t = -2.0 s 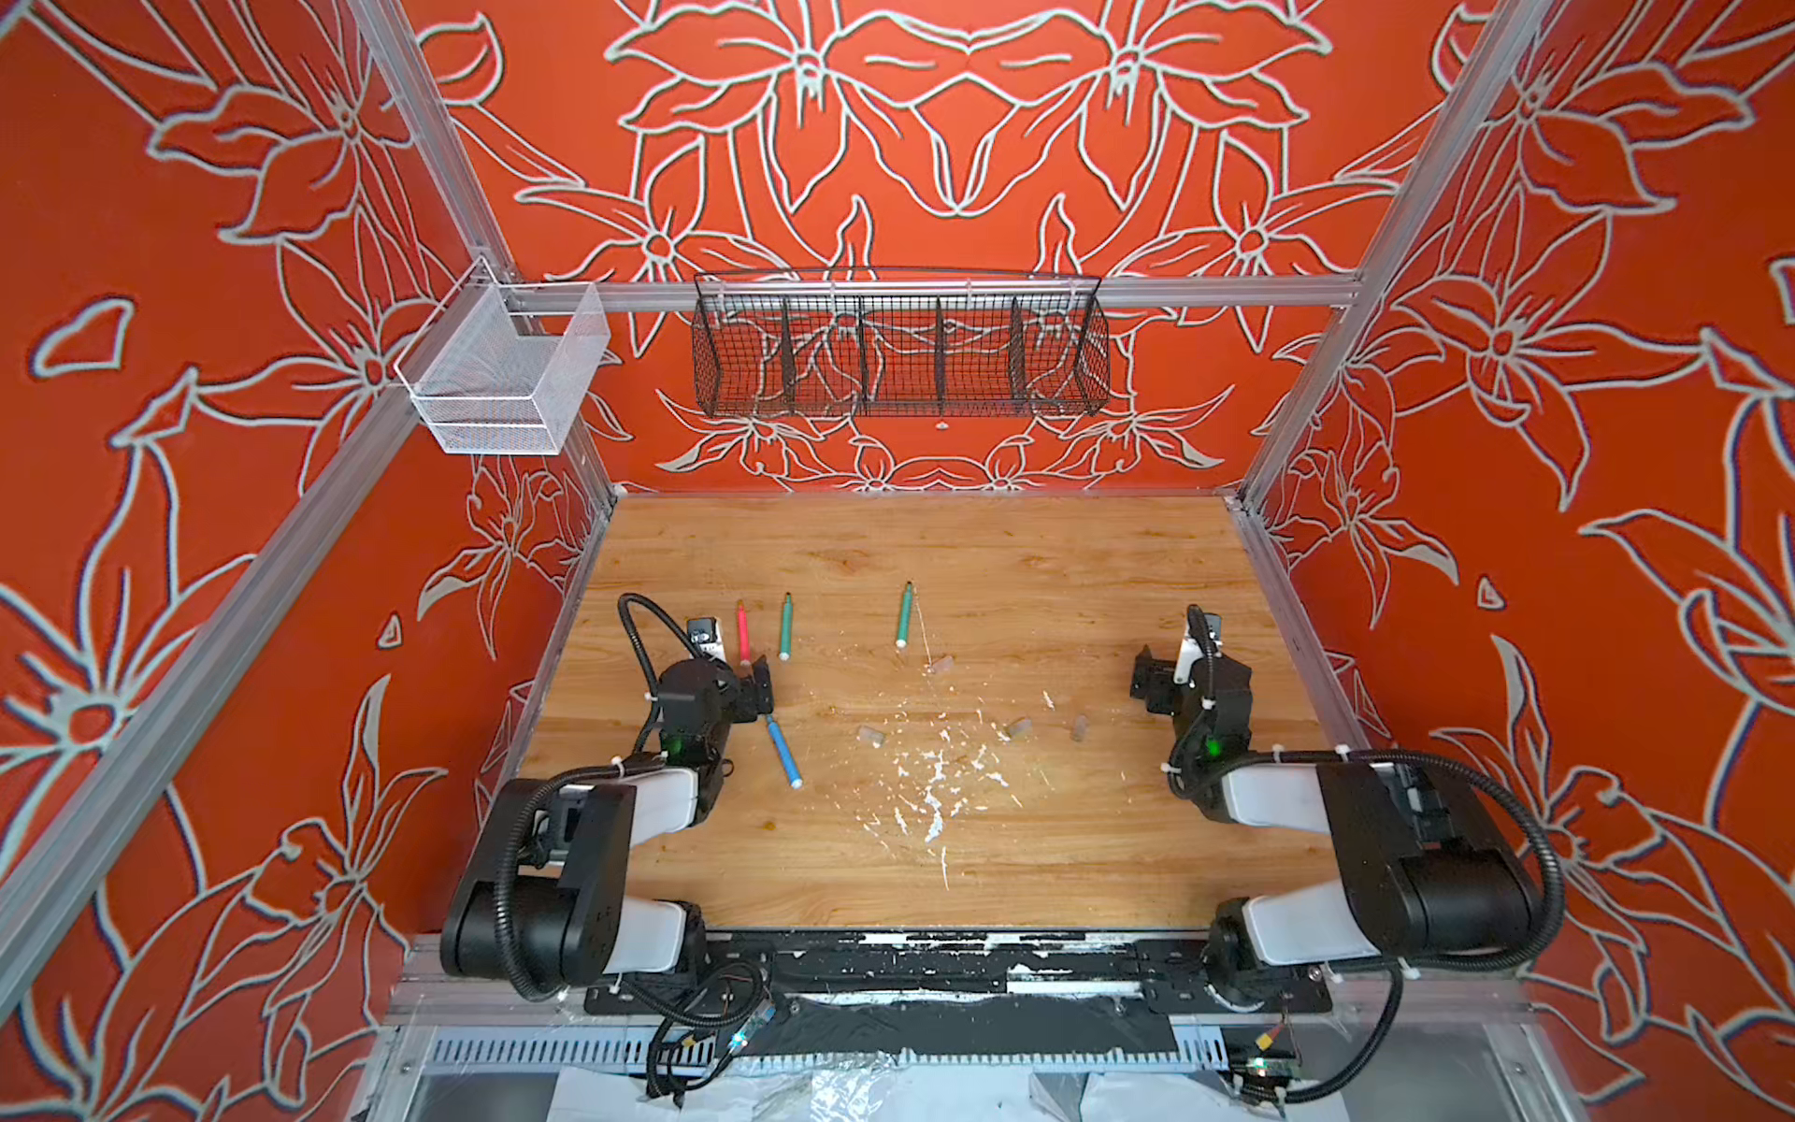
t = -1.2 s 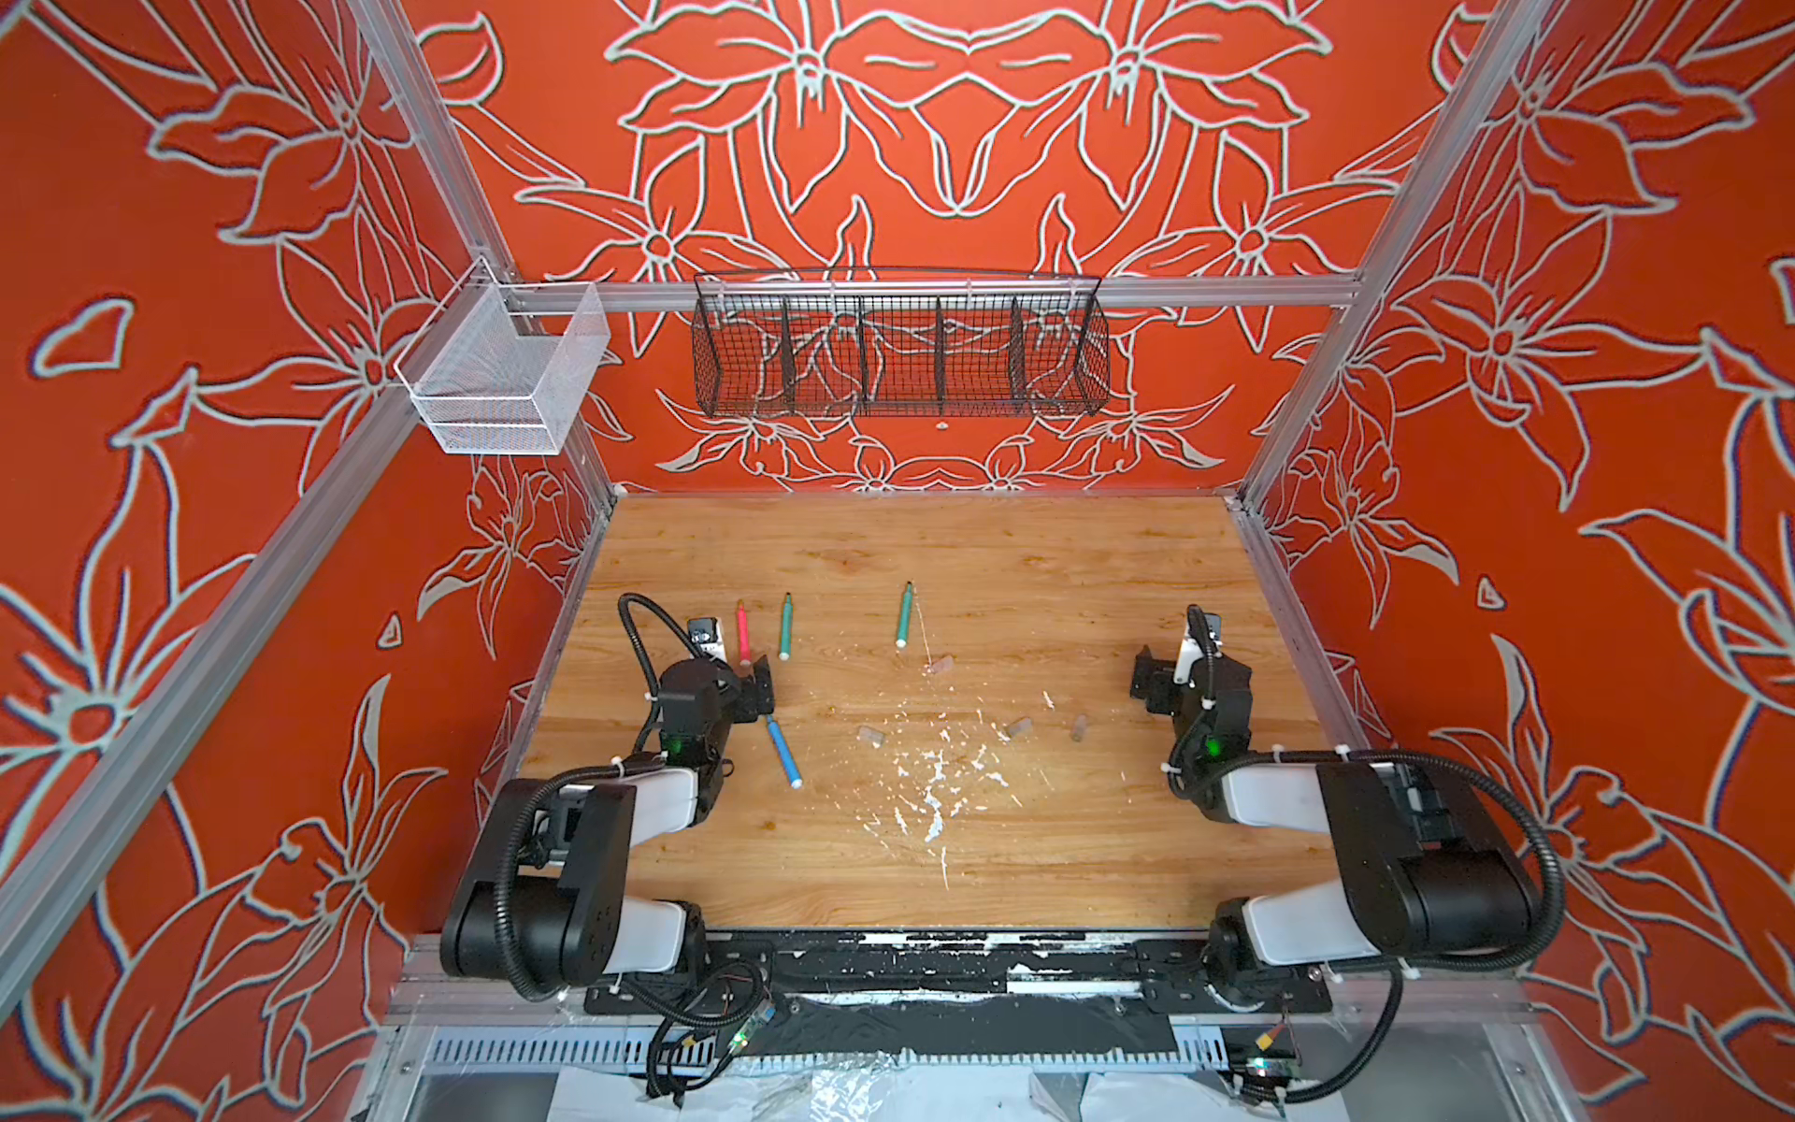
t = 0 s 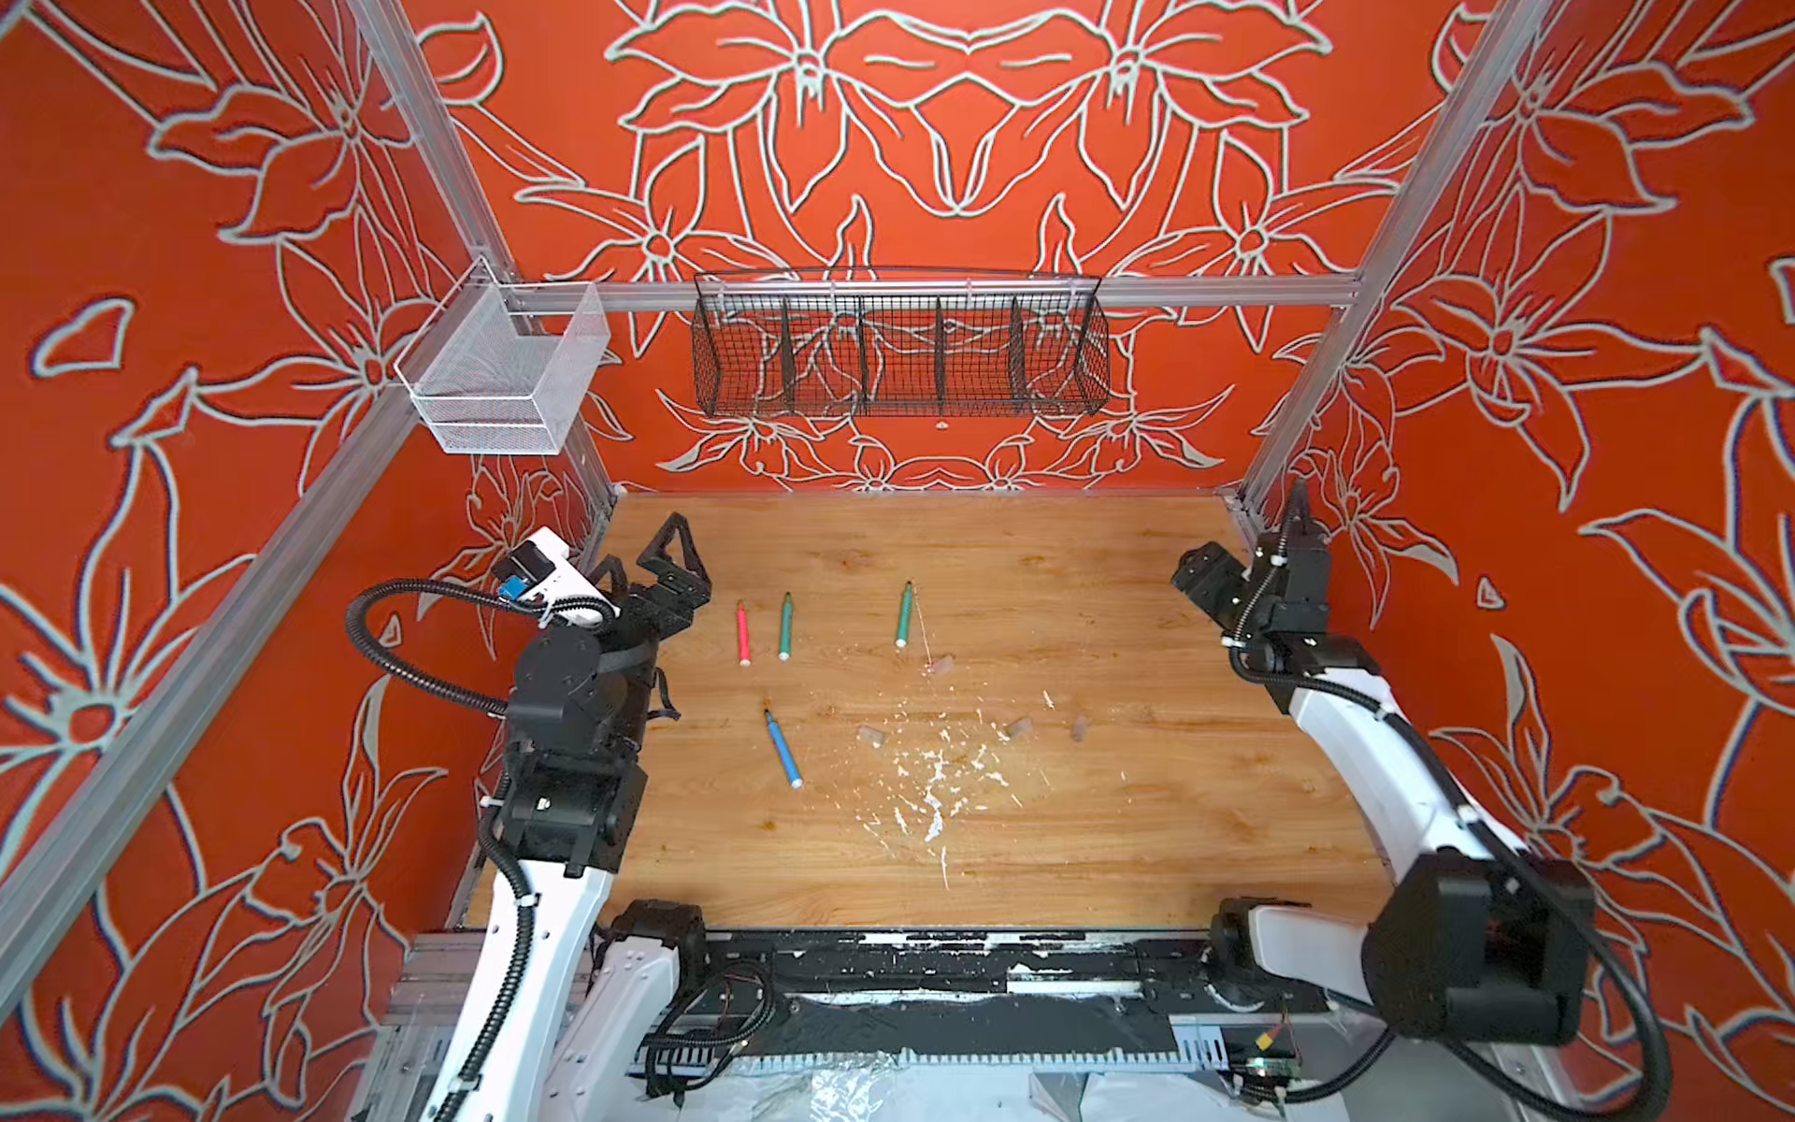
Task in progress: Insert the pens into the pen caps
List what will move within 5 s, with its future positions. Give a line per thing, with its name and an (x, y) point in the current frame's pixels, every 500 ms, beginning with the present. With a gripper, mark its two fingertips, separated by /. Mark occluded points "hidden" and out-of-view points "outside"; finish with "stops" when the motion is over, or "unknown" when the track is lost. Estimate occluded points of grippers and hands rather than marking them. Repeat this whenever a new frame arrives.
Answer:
green pen: (903, 611) (903, 611) (903, 611) (903, 611) (903, 611) hidden hidden hidden (928, 609) (944, 615) (953, 620)
robot's left gripper: (624, 551)/(685, 517) (671, 590)/(723, 555) (778, 597)/(823, 576) (867, 599)/(904, 595) (889, 610)/(915, 612) (885, 627)/(910, 630) (894, 629)/(904, 630) (889, 638)/(895, 638) (917, 643)/(924, 644) (945, 651)/(951, 652) (955, 651)/(960, 652)
robot's right gripper: (1186, 547)/(1231, 586) (1142, 614)/(1176, 636) (1121, 633)/(1134, 638) (1117, 648)/(1138, 656) (1117, 650)/(1139, 657) (1117, 650)/(1139, 657) (1117, 653)/(1139, 660) (1084, 641)/(1108, 648) (1011, 626)/(1032, 632) (953, 615)/(972, 621) (945, 614)/(956, 618)

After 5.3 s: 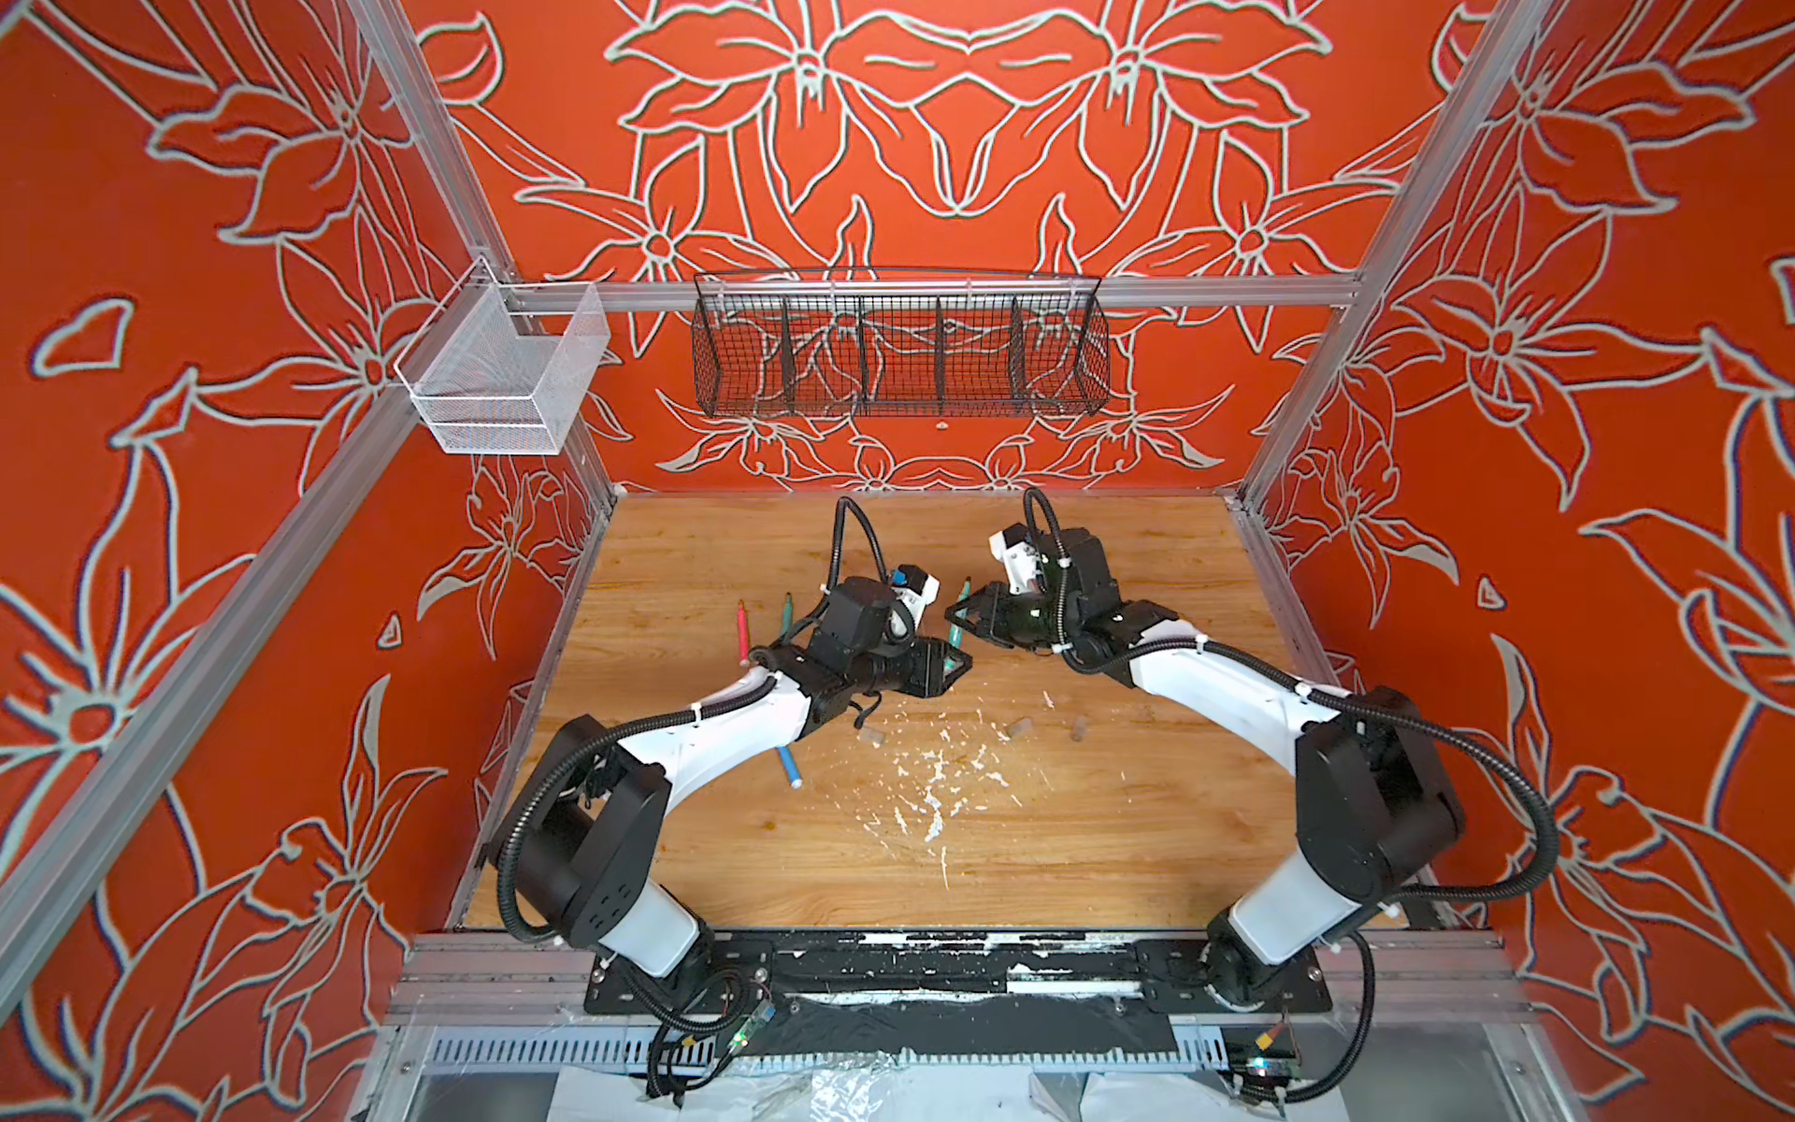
robot's left gripper: (946, 658)/(969, 662) (958, 654)/(979, 660) (965, 654)/(971, 655) (955, 640)/(961, 641) (958, 613)/(965, 617) (991, 658)/(998, 666) (972, 649)/(980, 655) stops
robot's right gripper: (945, 614)/(950, 616) (947, 619)/(953, 621) (945, 614)/(950, 616) (951, 607)/(965, 612) (1025, 615)/(1045, 619) (1075, 703)/(1092, 706) (1077, 707)/(1096, 713) (1074, 715)/(1091, 721) (1072, 718)/(1085, 722) (1073, 718)/(1081, 721) (1060, 673)/(1068, 675)

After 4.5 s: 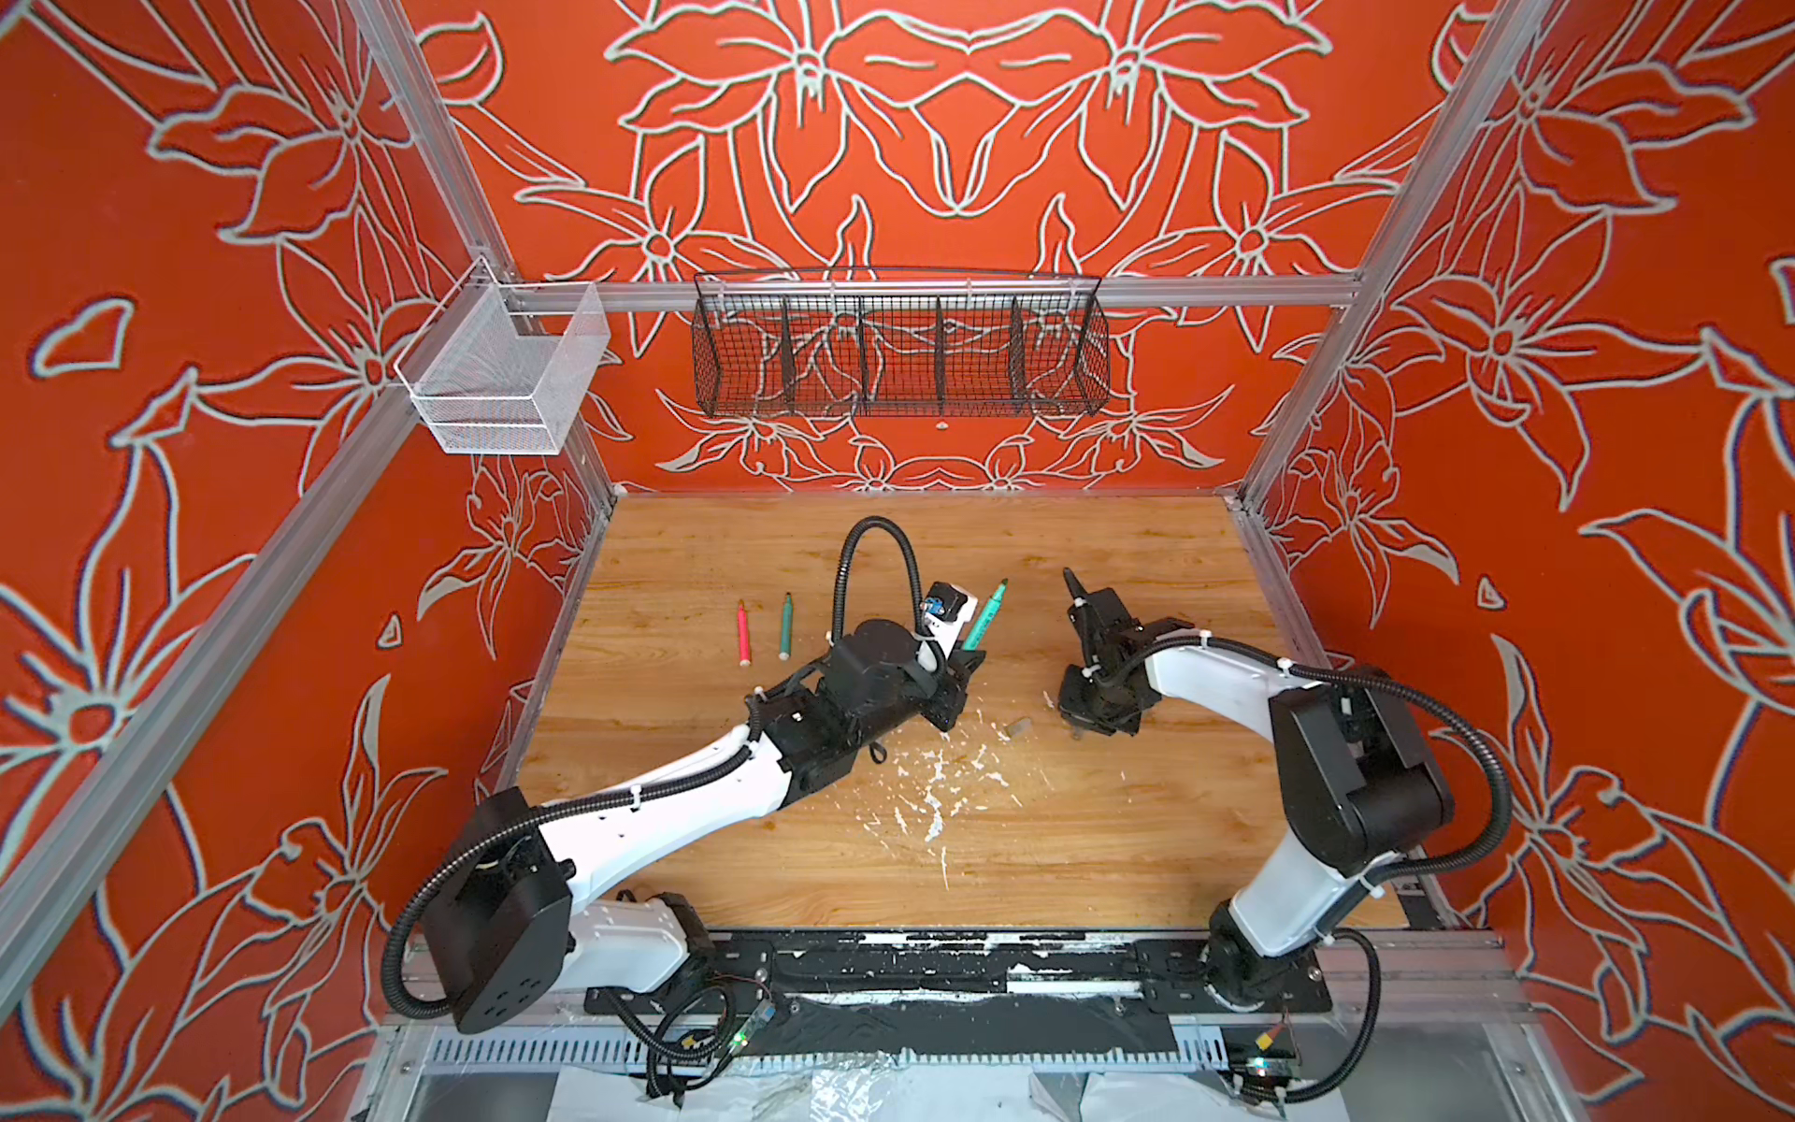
clear pen cap: (1080, 726) hidden hidden hidden (1032, 583) (1025, 590) (1017, 596) (1007, 603) (1003, 597) (999, 581) (988, 576)
robot's right gripper: (1073, 718)/(1081, 721) (1062, 678)/(1070, 681) (1063, 594)/(1070, 596) (1054, 554)/(1059, 555) (1036, 561)/(1041, 562) (1024, 575)/(1030, 576) (1015, 582)/(1021, 583) (1006, 591)/(1011, 592) (1000, 594)/(1006, 594) (987, 602)/(996, 601) (978, 618)/(995, 615)

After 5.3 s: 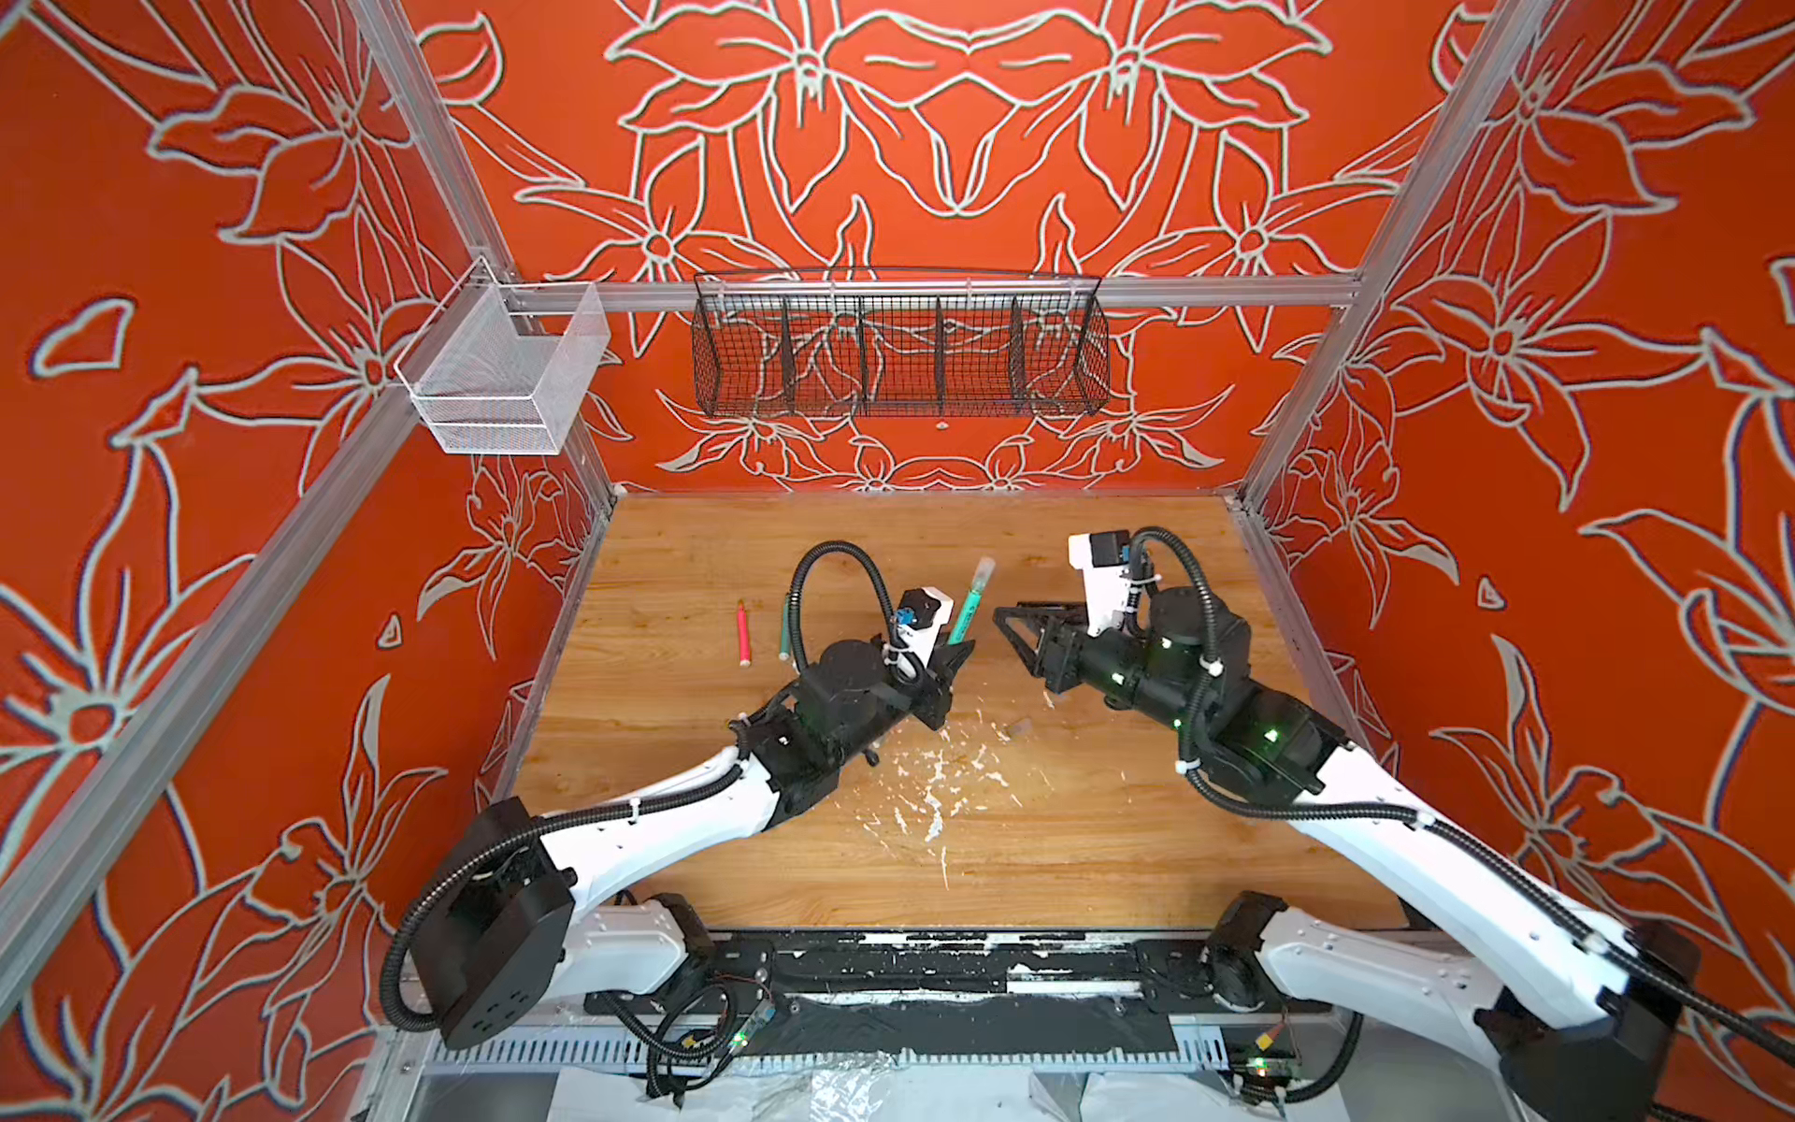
robot's right gripper: (993, 617)/(1012, 612) (1016, 539)/(1039, 537) (1001, 549)/(1023, 547) (996, 557)/(1015, 555) (993, 566)/(1010, 565) (991, 549)/(1011, 547) (987, 573)/(1004, 572) (988, 574)/(1007, 574) (1005, 551)/(1024, 552) (989, 560)/(1005, 561) (989, 563)/(1007, 564)

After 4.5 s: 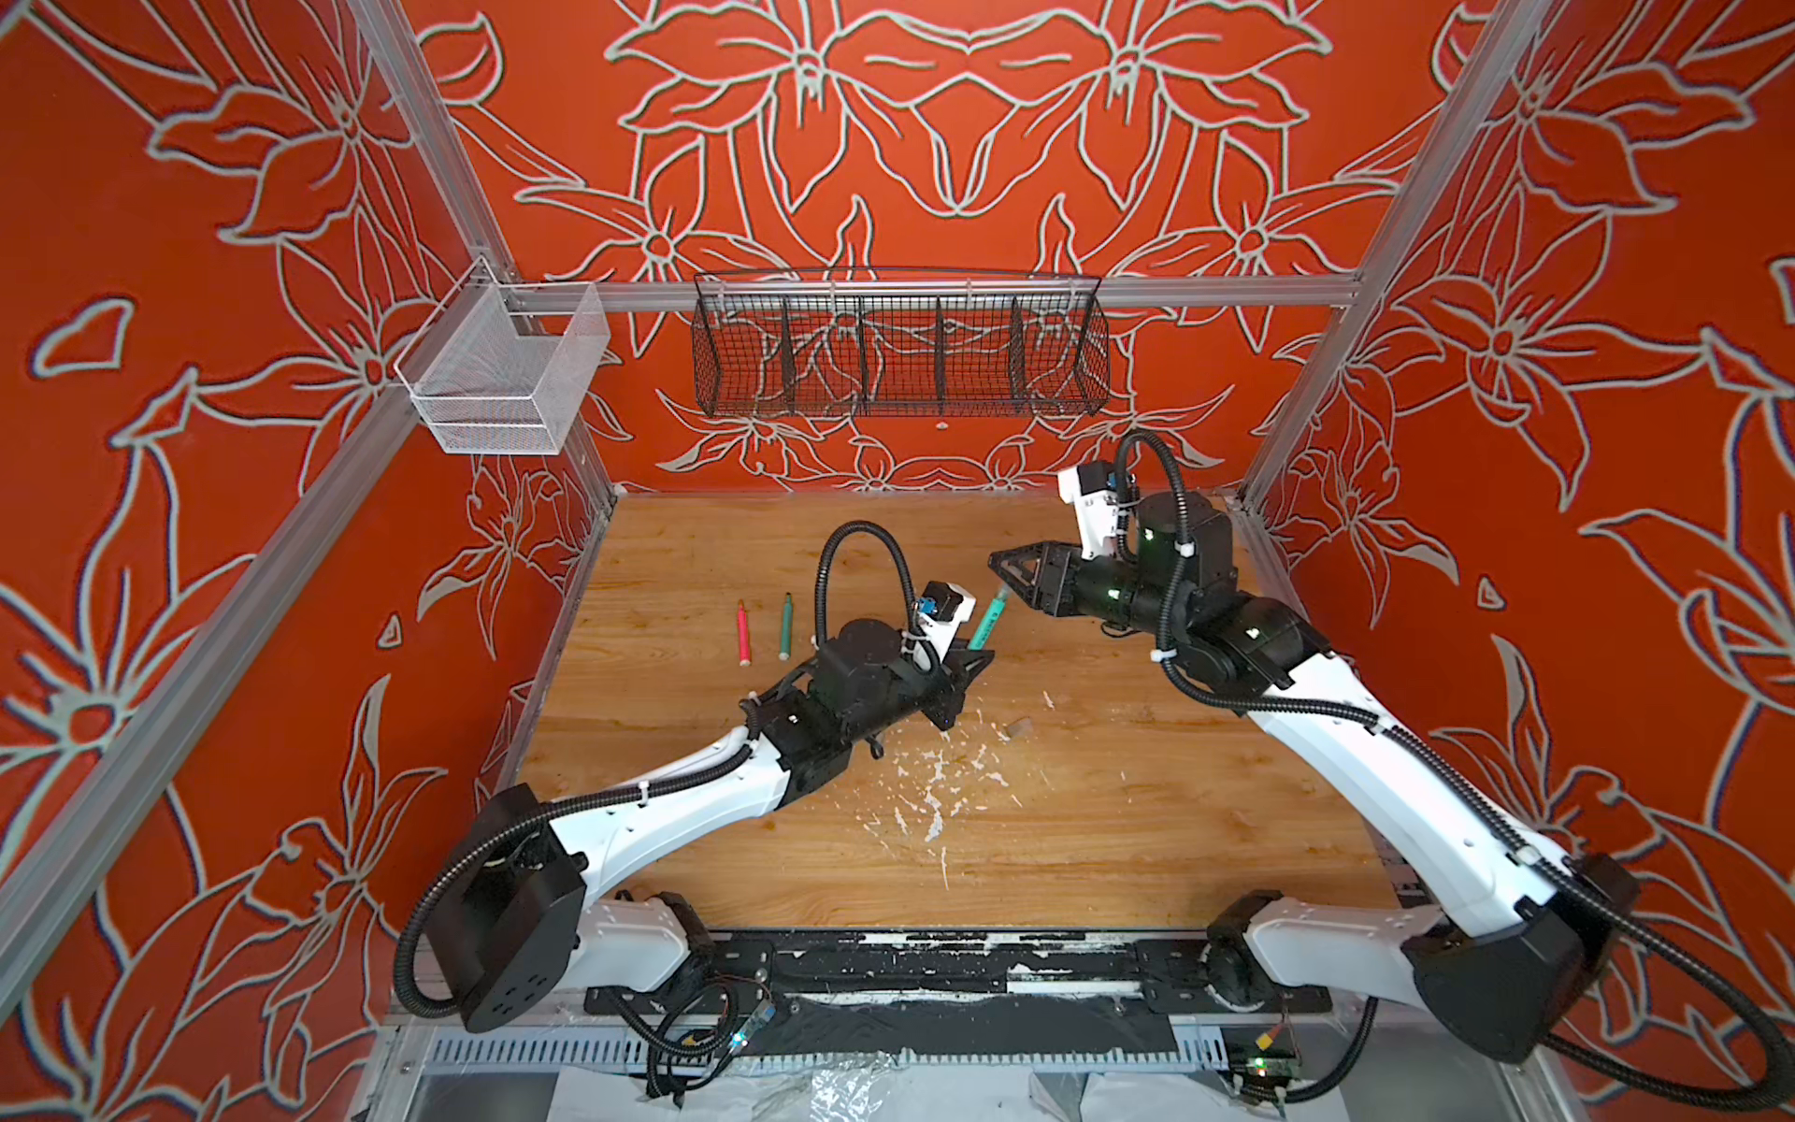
green pen: (987, 623) (987, 618) (987, 613) (990, 612) (987, 616) (987, 612) (987, 614) (991, 609) (995, 601) (999, 593) (1004, 583)
robot's left gripper: (983, 648)/(990, 654) (981, 644)/(989, 650) (981, 642)/(988, 648) (981, 642)/(988, 648) (979, 646)/(986, 652) (981, 644)/(988, 650) (981, 645)/(988, 650) (981, 646)/(988, 651) (981, 637)/(989, 642) (993, 615)/(1000, 620) (999, 602)/(1006, 608)

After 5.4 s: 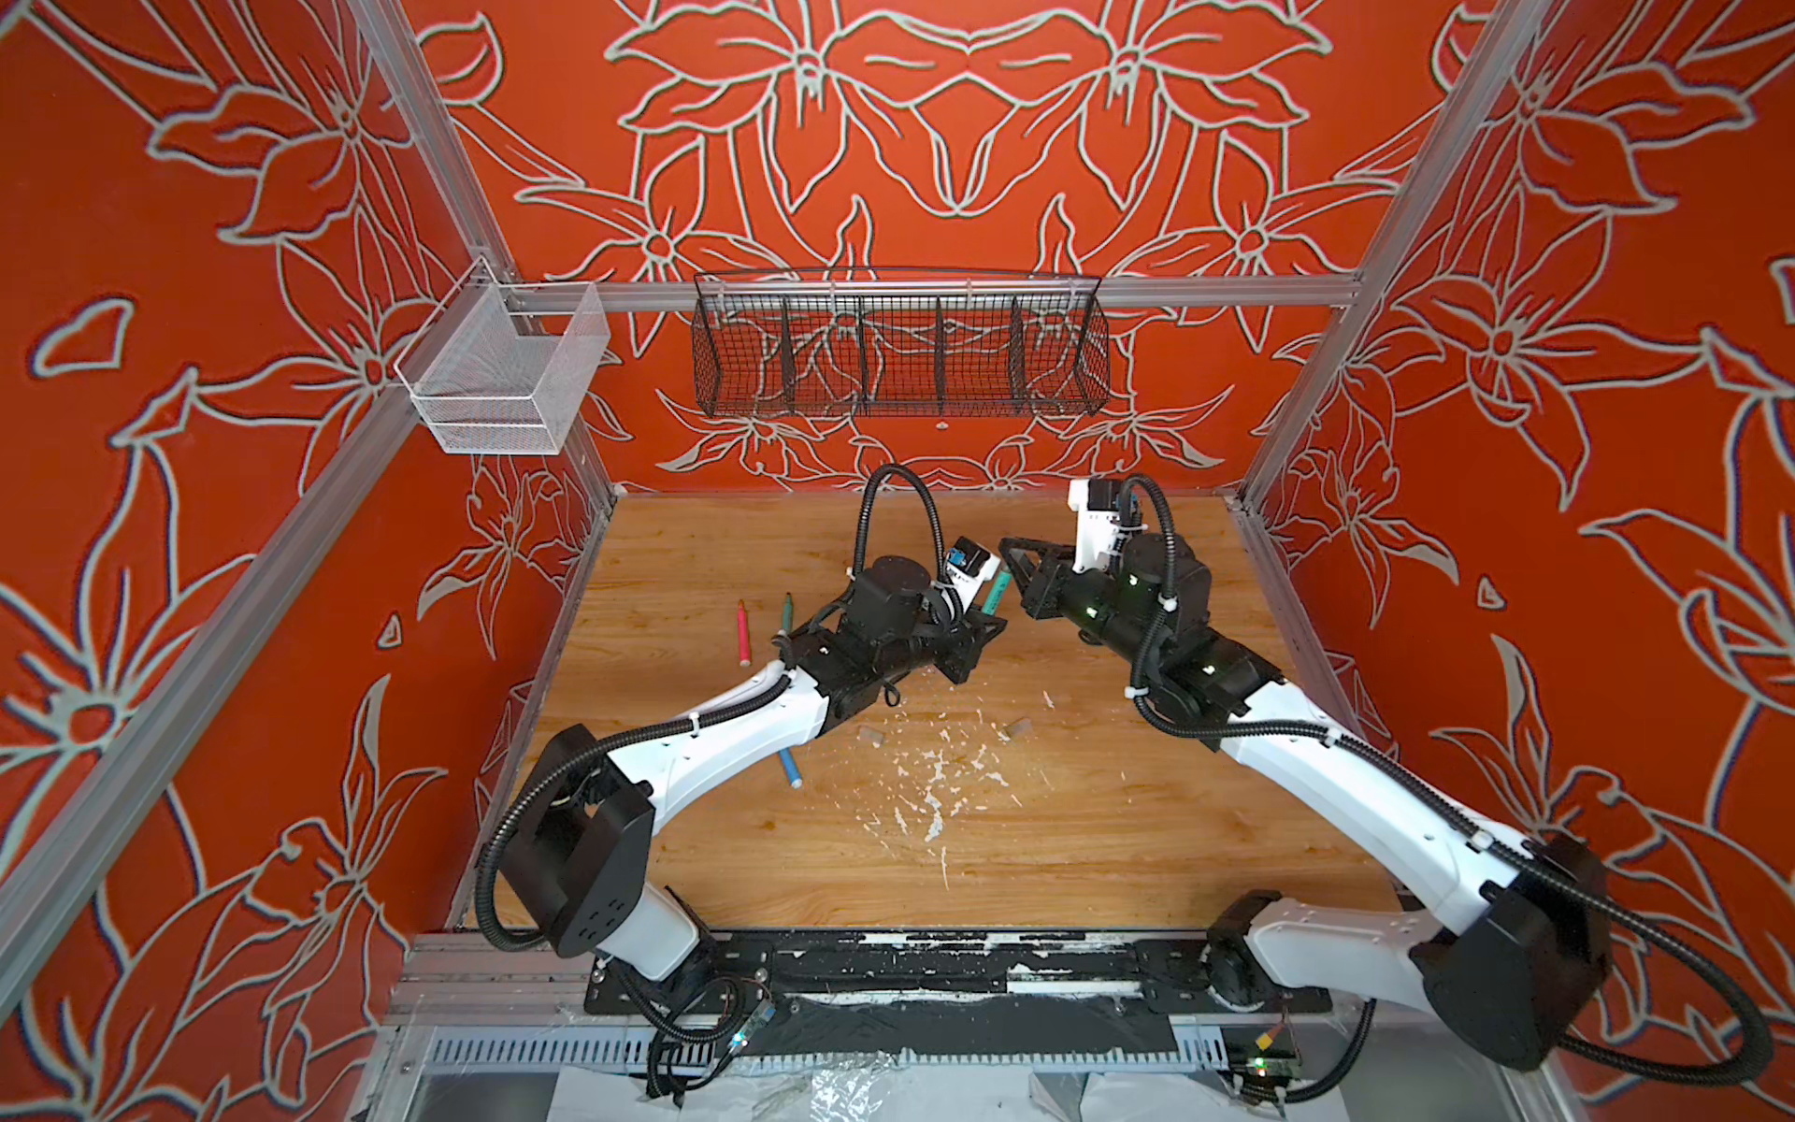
green pen: (996, 589) (982, 597) (973, 578) (954, 578) (995, 564) (1040, 550) (1076, 605) (1080, 643) stops
clear pen cap: hidden hidden (979, 539) (951, 539) (996, 520) (1045, 500) hidden hidden hidden (1074, 617) hidden
robot's left gripper: (993, 609)/(1000, 614) (981, 613)/(987, 618) (989, 603)/(995, 607) (976, 601)/(982, 605) (972, 601)/(978, 605) (879, 628)/(924, 628) (796, 654)/(845, 633) (788, 665)/(836, 639) (789, 640)/(840, 613) (754, 602)/(805, 576) (765, 636)/(801, 629)
robot's right gripper: (996, 557)/(1003, 557) (977, 567)/(984, 567) (973, 565)/(990, 563) (956, 571)/(980, 561) (937, 582)/(942, 579) (997, 532)/(1005, 531) (1071, 594)/(1078, 594) (1071, 632)/(1079, 632) (1072, 638)/(1086, 638) (1070, 592)/(1091, 594) (1040, 607)/(1060, 609)

